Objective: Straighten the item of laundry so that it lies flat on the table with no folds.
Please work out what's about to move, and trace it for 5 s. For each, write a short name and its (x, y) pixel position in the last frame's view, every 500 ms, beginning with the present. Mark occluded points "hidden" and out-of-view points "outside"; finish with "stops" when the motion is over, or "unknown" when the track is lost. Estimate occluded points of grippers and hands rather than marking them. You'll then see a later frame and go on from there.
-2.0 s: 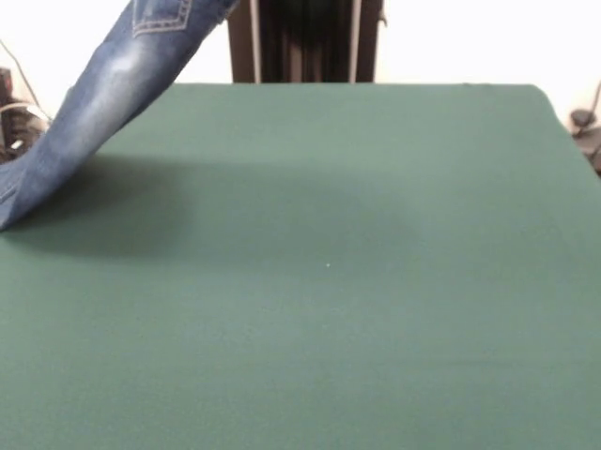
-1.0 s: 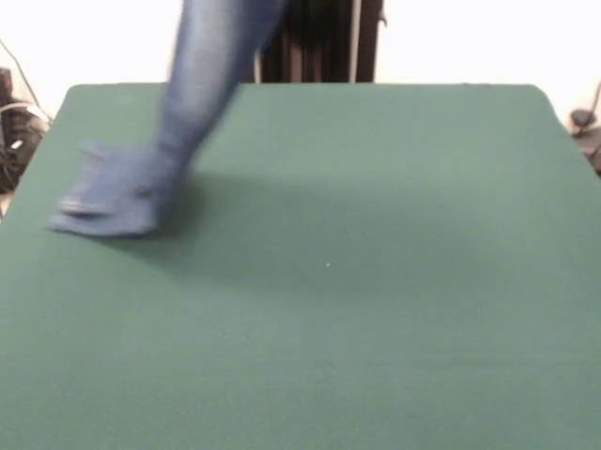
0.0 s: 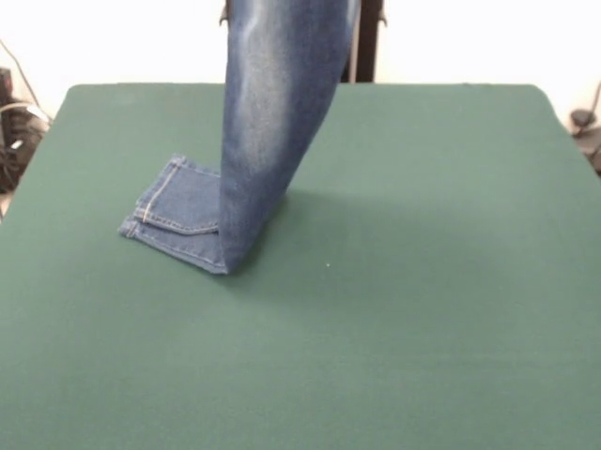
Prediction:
blue jeans: (263, 109) (268, 113) (261, 113) (228, 103) (175, 93) (170, 92) (175, 92) (146, 82) (86, 66) hidden (3, 57)

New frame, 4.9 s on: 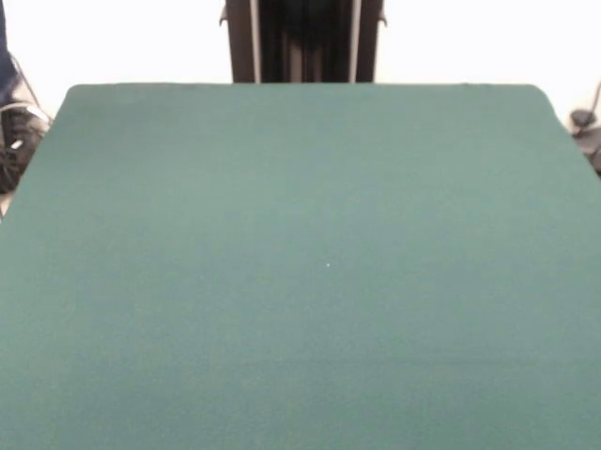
blue jeans: (3, 56) (5, 61) hidden (1, 150) hidden hidden (8, 122) (7, 118) (14, 98) (19, 95) (25, 91)

